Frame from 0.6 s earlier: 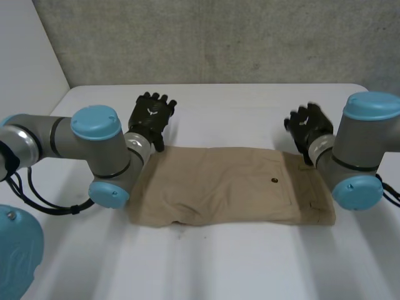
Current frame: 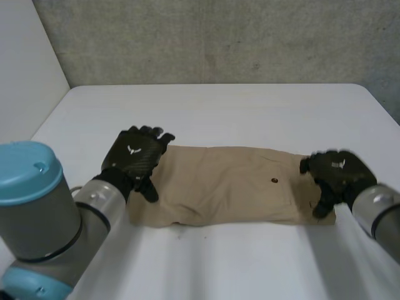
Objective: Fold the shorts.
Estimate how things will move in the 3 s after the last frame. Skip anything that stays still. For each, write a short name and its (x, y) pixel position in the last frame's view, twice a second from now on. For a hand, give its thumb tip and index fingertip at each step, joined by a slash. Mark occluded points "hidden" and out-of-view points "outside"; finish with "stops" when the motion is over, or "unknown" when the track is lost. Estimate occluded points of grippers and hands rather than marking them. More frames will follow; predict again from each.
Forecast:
tan shorts: (230, 186) (254, 191) (254, 200) (239, 212) (231, 221) stops
left robot hand: (154, 199)/(173, 137) (153, 207)/(171, 144) (165, 211)/(183, 147) (187, 212)/(202, 147) (202, 241)/(212, 178) (183, 215)/(189, 149) (155, 139)/(163, 65)
right robot hand: (317, 215)/(302, 171) (357, 204)/(346, 180) (342, 201)/(328, 173) (289, 203)/(268, 155) (265, 217)/(241, 163) (287, 190)/(273, 134) (308, 122)/(304, 53)

